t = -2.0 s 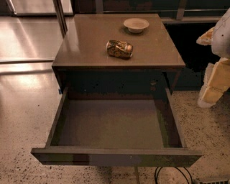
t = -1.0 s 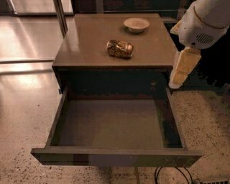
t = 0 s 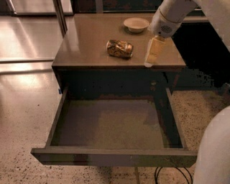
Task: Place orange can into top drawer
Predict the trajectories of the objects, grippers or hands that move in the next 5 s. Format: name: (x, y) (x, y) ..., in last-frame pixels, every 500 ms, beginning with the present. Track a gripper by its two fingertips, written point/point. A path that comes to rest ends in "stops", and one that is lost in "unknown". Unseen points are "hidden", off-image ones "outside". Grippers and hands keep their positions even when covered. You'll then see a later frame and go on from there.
orange can: (120, 49) (120, 49) (120, 49) (120, 49) (120, 49) (120, 49) (120, 49) (120, 49) (119, 50) (119, 49) (120, 45)
robot gripper: (148, 65)/(148, 29) (146, 62)/(147, 27) (143, 60)/(144, 25) (136, 56)/(136, 23) (128, 55)/(125, 23) (122, 58)/(120, 27) (119, 61)/(118, 32) (118, 64)/(117, 36) (116, 63)/(117, 39) (116, 59)/(118, 40) (118, 52)/(120, 37)

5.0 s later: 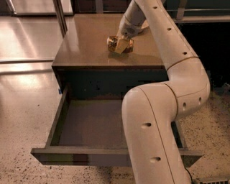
orange can: (120, 45) (127, 29) (129, 25) (129, 27) (126, 32) (125, 42) (124, 57) (125, 66) (125, 69) (125, 91) (119, 111)
robot gripper: (118, 52)/(120, 37) (125, 38)/(124, 20) (126, 36)/(124, 15) (125, 38)/(123, 16) (123, 43)/(121, 21) (122, 54)/(119, 31) (123, 70)/(120, 47) (123, 77)/(120, 55) (123, 80)/(121, 58) (122, 102)/(120, 81) (118, 121)/(115, 102)

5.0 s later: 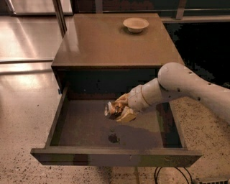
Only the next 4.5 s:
orange can: (119, 111) (115, 116) (113, 116) (113, 112) (111, 110) (110, 111) (109, 114) (108, 113) (107, 112) (106, 110)
robot gripper: (118, 121)/(115, 102) (113, 126)/(111, 108) (111, 125)/(110, 107) (110, 121)/(109, 105) (109, 119)/(108, 103) (108, 120)/(107, 104) (106, 122)/(105, 107) (106, 123)/(105, 105) (107, 127)/(106, 102) (108, 130)/(107, 99)

